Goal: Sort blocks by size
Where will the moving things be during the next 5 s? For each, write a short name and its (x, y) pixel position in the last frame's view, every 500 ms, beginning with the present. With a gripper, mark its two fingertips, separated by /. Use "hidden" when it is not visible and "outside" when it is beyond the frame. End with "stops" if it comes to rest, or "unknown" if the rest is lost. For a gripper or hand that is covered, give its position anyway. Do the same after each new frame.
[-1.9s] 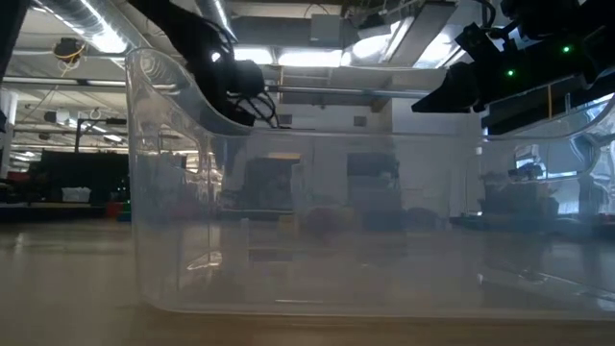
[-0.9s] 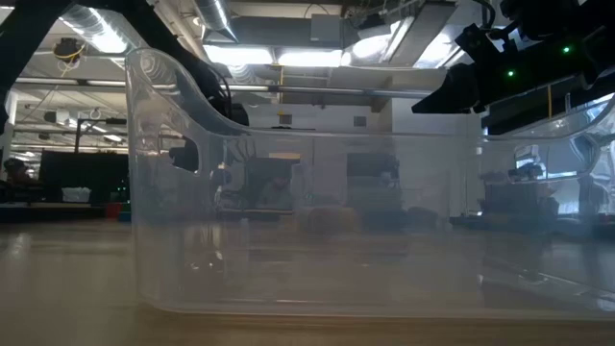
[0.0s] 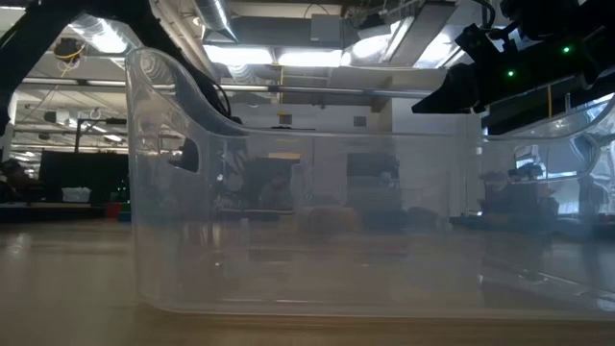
small red block: (234, 217) (234, 217) (234, 217) (234, 217) (234, 217) (234, 217) (234, 217) (234, 217) (238, 174) (268, 115) (298, 116)
robot's left gripper: (183, 203)/(194, 211) (181, 203)/(188, 212) (169, 198)/(168, 207) (167, 190)/(175, 200) (168, 193)/(184, 201) (165, 195)/(182, 202) (163, 207)/(180, 215) (170, 208)/(178, 212) (198, 169)/(206, 171) (262, 114)/(269, 112) (313, 88)/(318, 82)

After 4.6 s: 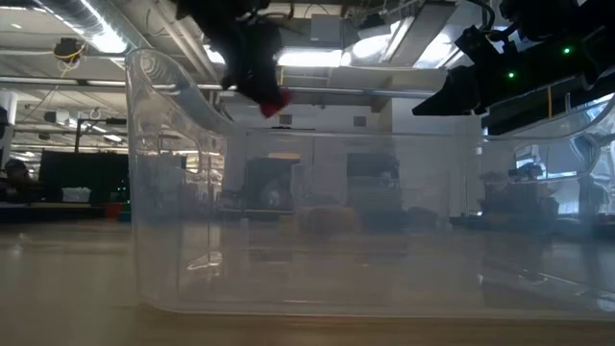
small red block: (275, 103) (304, 120) (333, 137) (368, 173) (405, 214) (412, 222) stops
robot's left gripper: (275, 107)/(281, 104) (321, 86)/(326, 81) (338, 135)/(342, 132) (338, 144)/(342, 141) (337, 144)/(341, 141) (313, 149)/(315, 146) (311, 136)/(313, 134) stops
robot's right gripper: (413, 112)/(420, 112) (413, 112)/(420, 112) (413, 112)/(420, 112) (411, 110)/(416, 111) (415, 115)/(421, 114) (434, 120)/(442, 116) (480, 167)/(488, 157) (503, 187)/(507, 177) (525, 205)/(527, 196) (514, 215)/(516, 206) (521, 216)/(525, 206)

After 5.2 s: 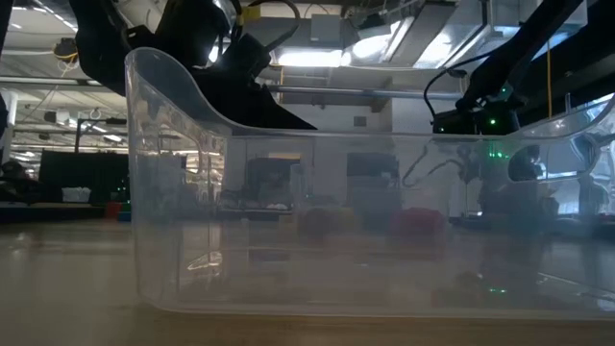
small dark blue block: (496, 224) (496, 224) (496, 224) (494, 212) (470, 180) (419, 144) (390, 133) (384, 154) (381, 183) (364, 218) (364, 218)
robot's right gripper: (522, 215)/(526, 204) (522, 225)/(527, 215) (521, 228)/(526, 220) (514, 217)/(518, 212) (477, 179)/(481, 176) (407, 140)/(410, 141) (378, 120)/(379, 124) (371, 151)/(372, 153) (373, 172)/(375, 173) (394, 173)/(394, 177) (456, 128)/(453, 138)

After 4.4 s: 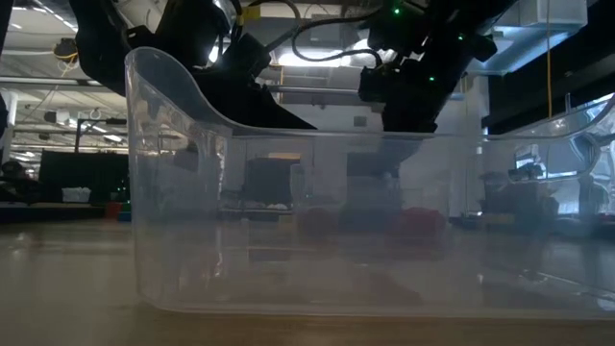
small green block: (590, 232) (590, 232) (590, 232) (590, 232) (590, 232) (590, 232) (590, 232) (583, 213) (535, 158) (466, 116) (421, 119)
robot's right gripper: (378, 174)/(380, 176) (445, 136)/(442, 146) (539, 134)/(530, 139) (605, 131)/(577, 136) outside outside outside outside (531, 150)/(524, 152) (453, 124)/(451, 126) (413, 125)/(412, 127)

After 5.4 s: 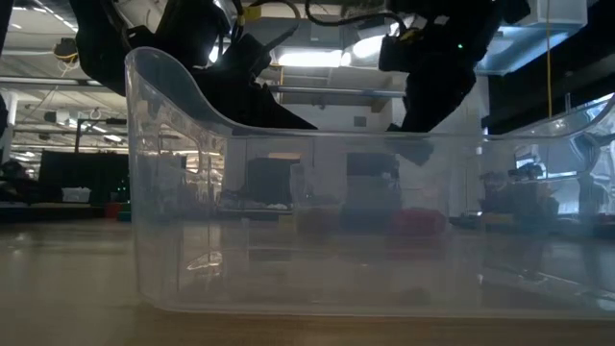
small green block: (409, 144) (404, 168) (401, 187) (401, 204) (400, 220) (400, 226) stops
robot's left gripper: (312, 134)/(313, 132) (312, 134)/(313, 131) (312, 134)/(313, 132) (312, 134)/(313, 132) (311, 128)/(312, 125) (274, 106)/(277, 104) (238, 114)/(245, 113) (194, 129)/(206, 129) (167, 161)/(171, 166) (158, 192)/(151, 198) (154, 211)/(148, 216)
robot's right gripper: (400, 152)/(399, 152) (396, 175)/(396, 172) (394, 183)/(394, 180) (393, 176)/(393, 173) (405, 104)/(406, 110) (429, 111)/(431, 112) (431, 141)/(434, 137) (428, 139)/(430, 136) stops

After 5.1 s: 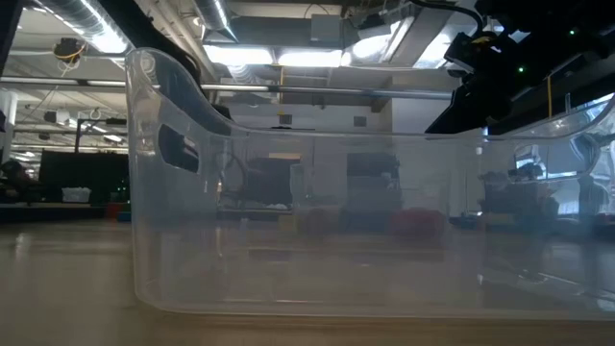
long blue block: (146, 216) (146, 216) (154, 196) (174, 156) (222, 115) (268, 58) (290, 60) (293, 114) (324, 218) (335, 242) (335, 242)
robot's left gripper: (154, 211)/(148, 217) (151, 214)/(148, 216) (156, 191)/(152, 193) (169, 156)/(164, 157) (234, 114)/(227, 106) (282, 49)/(271, 34) (314, 53)/(305, 32) (306, 106)/(294, 88) (318, 112)/(302, 82) (338, 60)/(316, 26) (290, 73)/(263, 48)
robot's right gripper: (426, 137)/(427, 134) (426, 137)/(427, 134) (426, 137)/(427, 134) (426, 137)/(427, 134) (426, 137)/(427, 134) (418, 123)/(419, 127) (429, 49)/(418, 66) (469, 10)/(444, 38) (469, 11)/(444, 39) outside/(472, 14) outside

